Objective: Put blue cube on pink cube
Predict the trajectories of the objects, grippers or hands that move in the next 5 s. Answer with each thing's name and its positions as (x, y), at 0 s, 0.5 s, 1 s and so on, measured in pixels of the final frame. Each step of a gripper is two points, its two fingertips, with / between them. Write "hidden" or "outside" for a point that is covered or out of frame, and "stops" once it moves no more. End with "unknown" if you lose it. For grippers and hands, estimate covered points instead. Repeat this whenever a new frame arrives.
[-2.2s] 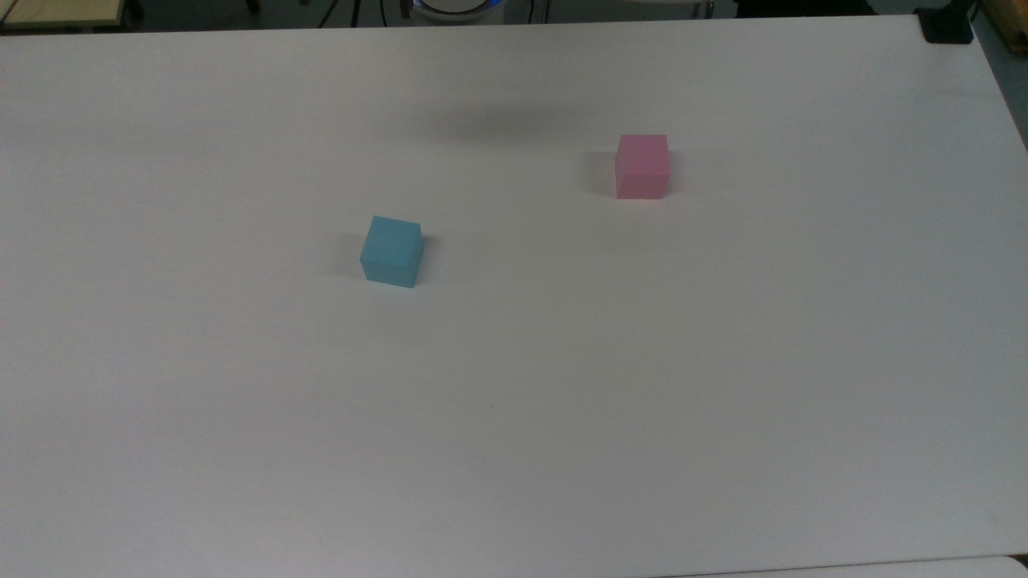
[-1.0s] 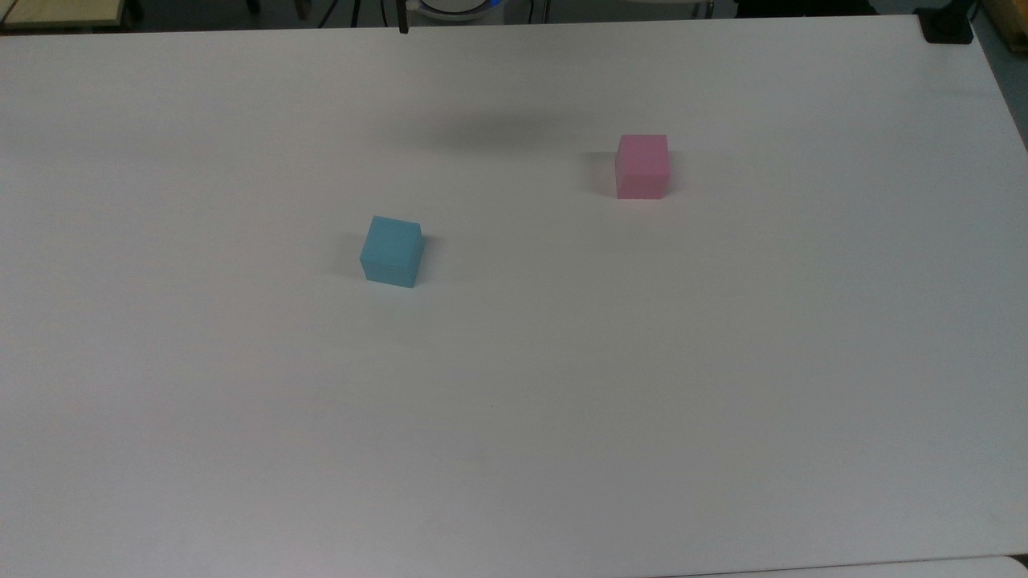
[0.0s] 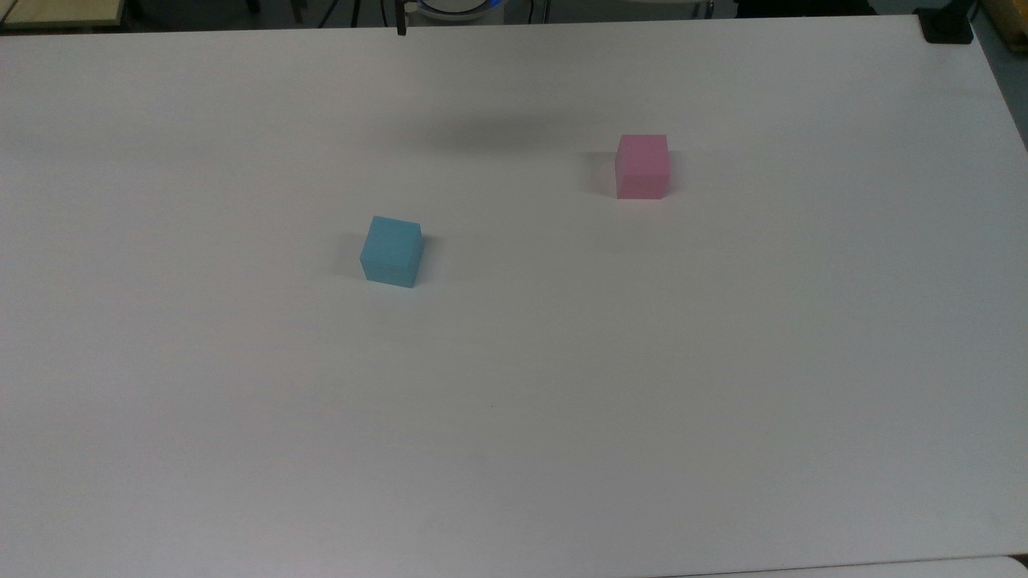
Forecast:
gripper: (308, 23)/(398, 33) (310, 26)/(399, 35) (312, 29)/(402, 38) (317, 40)/(406, 49) (321, 66)/(404, 80) (335, 139)/(412, 154) (345, 201)/(416, 218) (350, 226)/(418, 244) (351, 229)/(419, 247) (354, 230)/(421, 249) (361, 231)/(427, 250)

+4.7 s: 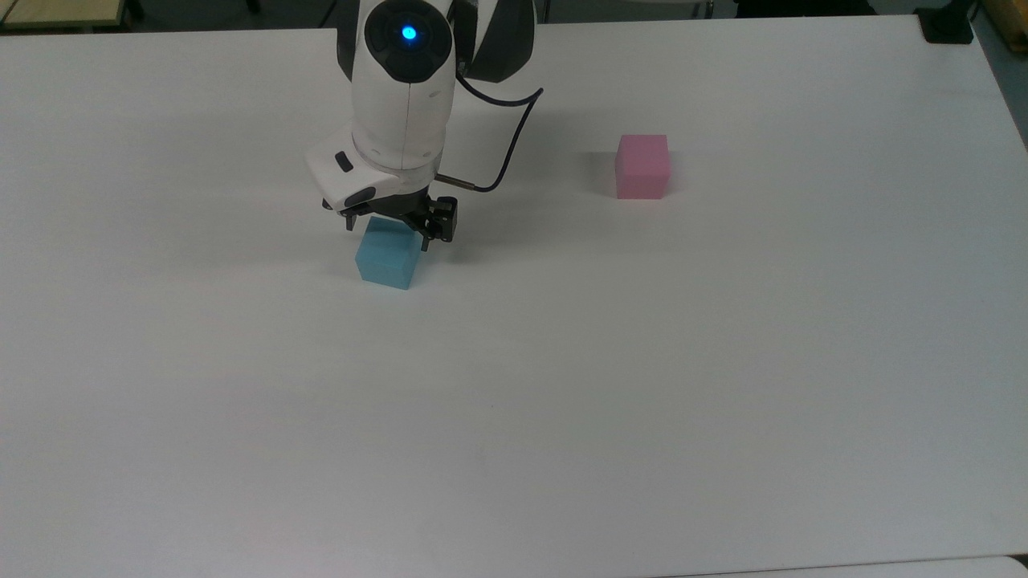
blue cube: (387, 254) (387, 254) (387, 255) (396, 202) (450, 133) (522, 78) (605, 63) (651, 89) (655, 106) (654, 133) (651, 135)
gripper: (360, 231)/(427, 250) (362, 233)/(428, 252) (375, 242)/(417, 254) (380, 190)/(426, 202) (406, 112)/(455, 122) (494, 66)/(545, 69) (585, 54)/(634, 54) (632, 82)/(679, 83) (638, 95)/(683, 95) (638, 127)/(681, 130) (636, 126)/(676, 131)

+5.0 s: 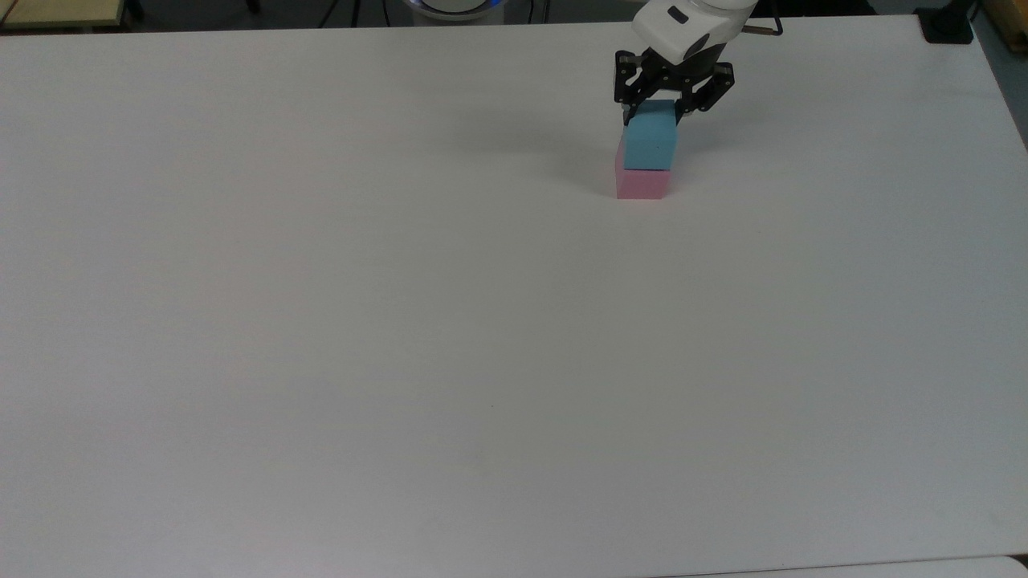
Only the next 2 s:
gripper: (636, 126)/(676, 131) (609, 112)/(676, 128) (482, 77)/(558, 105) (355, 55)/(440, 74) (327, 53)/(416, 59)

